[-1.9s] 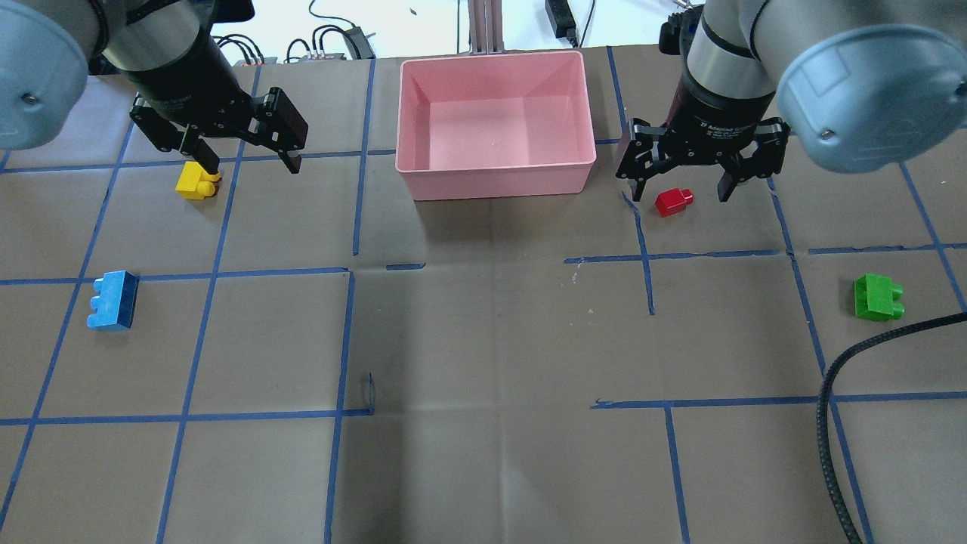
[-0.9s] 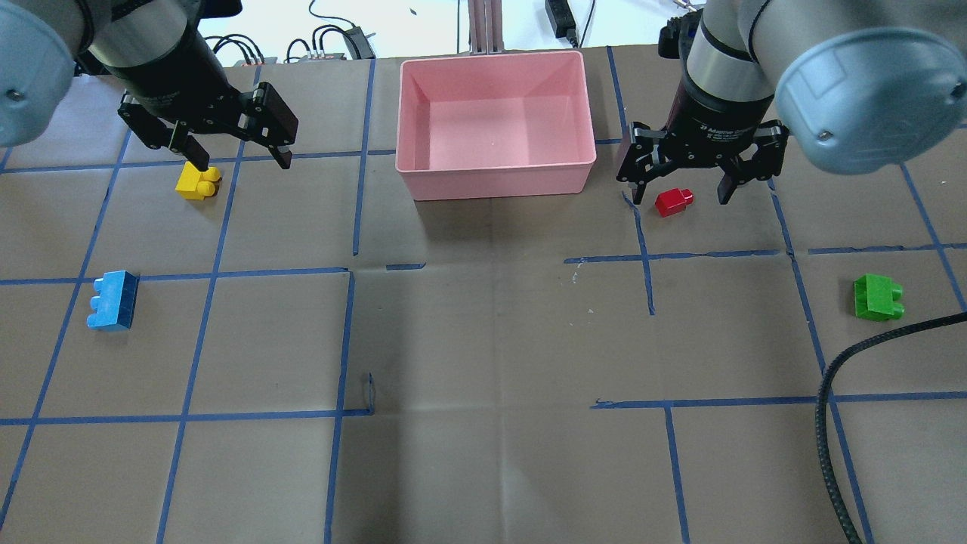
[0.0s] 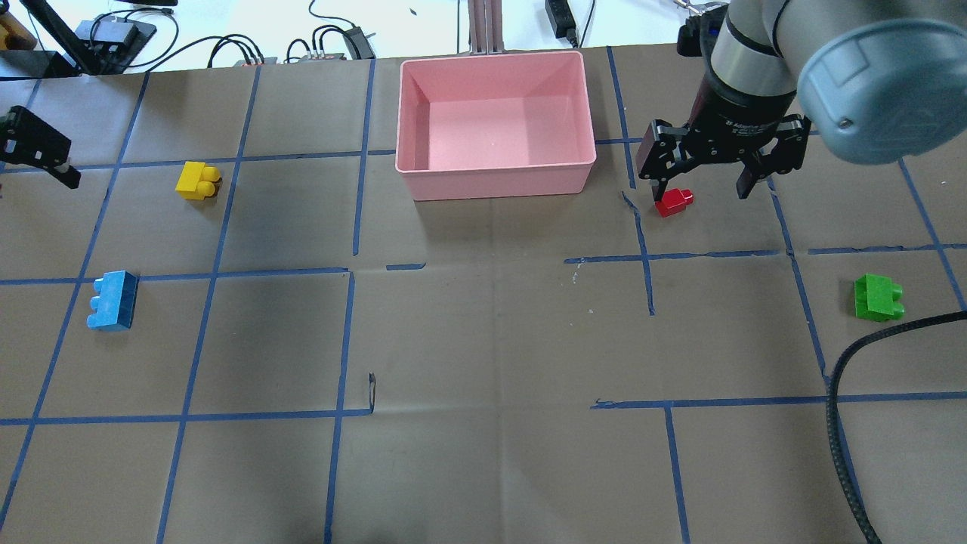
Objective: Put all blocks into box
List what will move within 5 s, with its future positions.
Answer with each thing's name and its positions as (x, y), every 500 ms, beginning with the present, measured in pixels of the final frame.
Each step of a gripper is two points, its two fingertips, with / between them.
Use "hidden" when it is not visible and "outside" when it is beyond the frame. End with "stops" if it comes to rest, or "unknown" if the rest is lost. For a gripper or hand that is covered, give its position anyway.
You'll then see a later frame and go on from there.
blue block: (112, 301) (112, 301) (112, 301) (112, 301) (112, 301) (112, 301) (112, 301) (112, 301) (111, 298) (95, 256) (80, 215)
robot's left gripper: (4, 195)/(76, 185) outside/(33, 234) outside/(53, 254) (48, 276)/(99, 271) (77, 289)/(127, 284) (87, 295)/(135, 287) (89, 298)/(136, 290) (93, 298)/(136, 290) (103, 296)/(134, 290) (89, 280)/(122, 275) (58, 208)/(94, 206)
robot's right gripper: (662, 195)/(739, 193) (782, 177)/(858, 171) (914, 171)/outside (892, 220)/(961, 219) (870, 247)/(930, 247) (877, 270)/(934, 269) (876, 275)/(933, 273) (866, 276)/(922, 281) (855, 274)/(911, 281) stops

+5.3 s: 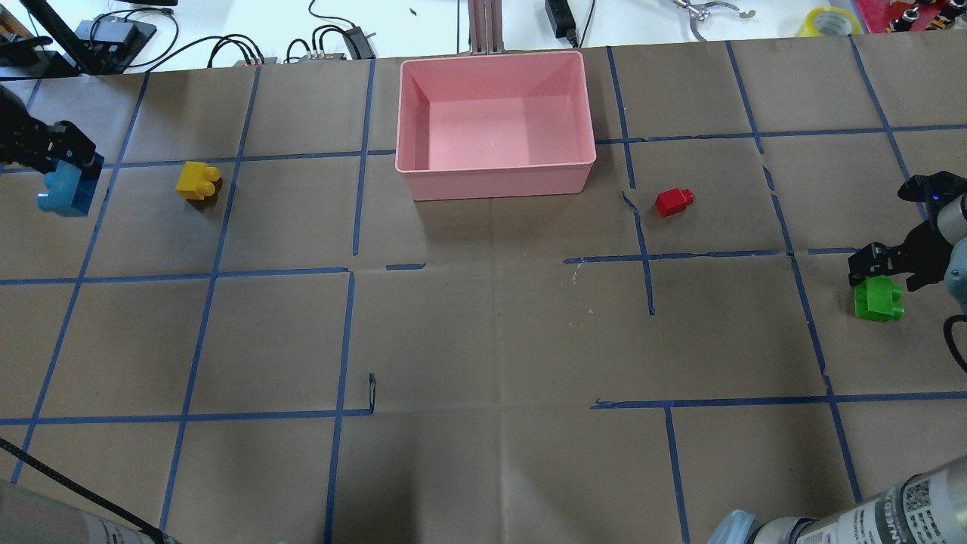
blue block: (70, 186) (164, 97) (331, 67) (398, 96) (434, 116) (437, 132) (437, 147) stops
green block: (878, 298) (878, 298) (878, 298) (875, 297) (874, 296) (880, 298) (899, 293) (928, 281) (910, 215) (759, 137) (586, 84)
robot's left gripper: (89, 127)/(127, 127) (227, 64)/(265, 65) (344, 57)/(380, 56) (394, 88)/(428, 87) (419, 109)/(452, 107) (421, 111)/(455, 108) (406, 96)/(457, 91) (377, 68)/(431, 60) (266, 42)/(323, 30) (123, 82)/(176, 78) (127, 140)/(174, 138)
robot's right gripper: (853, 283)/(907, 288) (853, 286)/(907, 291) (850, 291)/(902, 296) (860, 292)/(888, 295) (864, 291)/(886, 293) (867, 292)/(886, 293) (881, 303)/(890, 304) (910, 290)/(917, 291) (910, 214)/(918, 215) (758, 133)/(765, 134) (569, 76)/(575, 78)

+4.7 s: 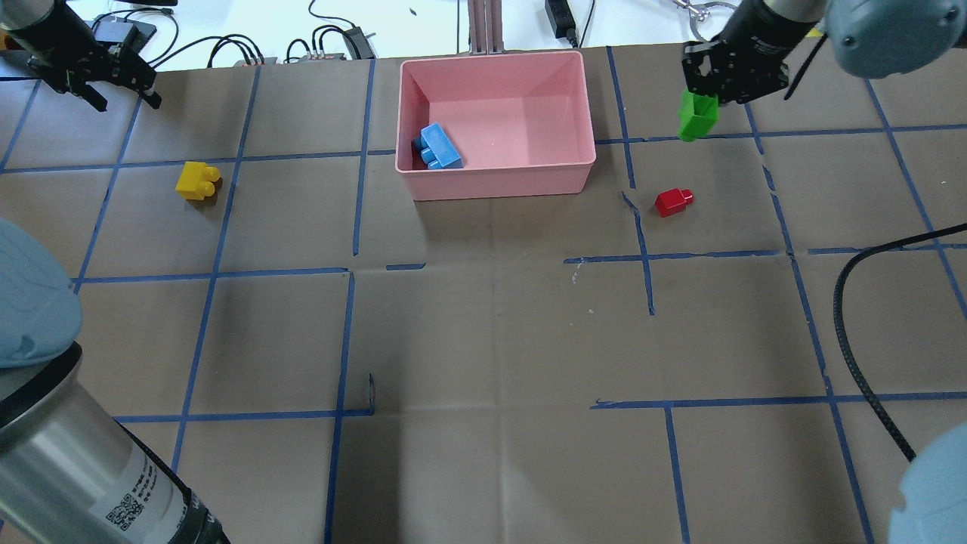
green block: (698, 113) (536, 71) (530, 105) (530, 121) stops
yellow block: (196, 181) (196, 181) (196, 181) (195, 181) (194, 181) (192, 181) (186, 174) (167, 154) (171, 109) (245, 69) (362, 87)
robot's left gripper: (108, 105)/(158, 101) (142, 151)/(188, 149) (167, 173)/(211, 172) (177, 182)/(219, 182) (178, 185)/(220, 185) (186, 186)/(213, 185) (183, 185)/(210, 185) (159, 158)/(188, 158) (146, 115)/(178, 117) (243, 72)/(278, 75) (358, 93)/(392, 90)
robot's right gripper: (696, 112)/(703, 114) (533, 69)/(539, 72) (505, 90)/(525, 98) (498, 87)/(547, 104) (546, 85)/(601, 90) (618, 80)/(673, 73) (654, 117)/(708, 107) (654, 155)/(707, 147) (658, 170)/(712, 182) (672, 171)/(719, 198) (674, 163)/(713, 197)

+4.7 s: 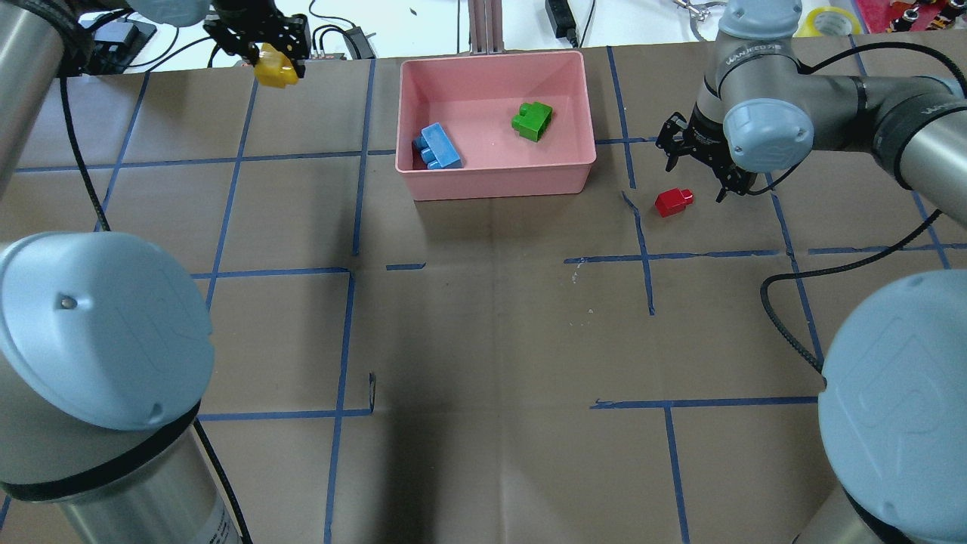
yellow block: (275, 65) (402, 97) (453, 114) (461, 122) (466, 130) stops
red block: (674, 201) (674, 201) (674, 201) (674, 201) (674, 201) (674, 200) (673, 197) (683, 165) (654, 111) (553, 89) (493, 89)
robot's left gripper: (280, 73)/(315, 74) (389, 104)/(422, 99) (441, 123)/(471, 113) (429, 107)/(477, 92) (346, 60)/(402, 49) (254, 68)/(318, 60) (235, 142)/(304, 134) (231, 170)/(303, 162) (220, 168)/(294, 162) stops
robot's right gripper: (673, 170)/(718, 199) (674, 160)/(710, 196) (665, 172)/(699, 208) (657, 179)/(689, 215) (659, 189)/(692, 223) (663, 197)/(686, 220) (667, 196)/(681, 211) (678, 164)/(692, 177) (652, 110)/(671, 121) (537, 82)/(555, 94) (481, 87)/(499, 99)

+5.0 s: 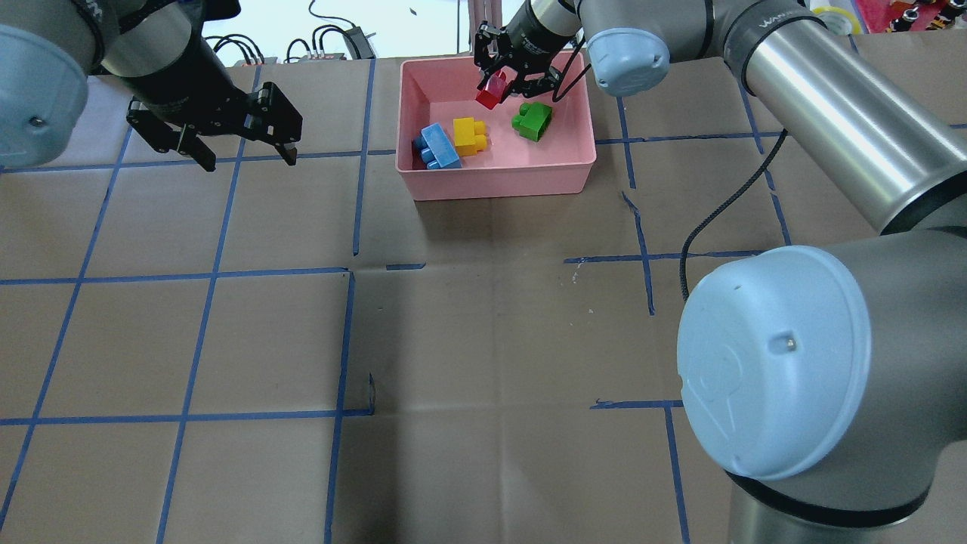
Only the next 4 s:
red block: (493, 89) (548, 151) (568, 155) stops
robot's right gripper: (481, 87)/(499, 99) (472, 70)/(515, 98) (513, 55)/(565, 78) (591, 73)/(654, 75) (631, 130)/(703, 122) (641, 196)/(715, 188) (650, 227)/(725, 219) stops

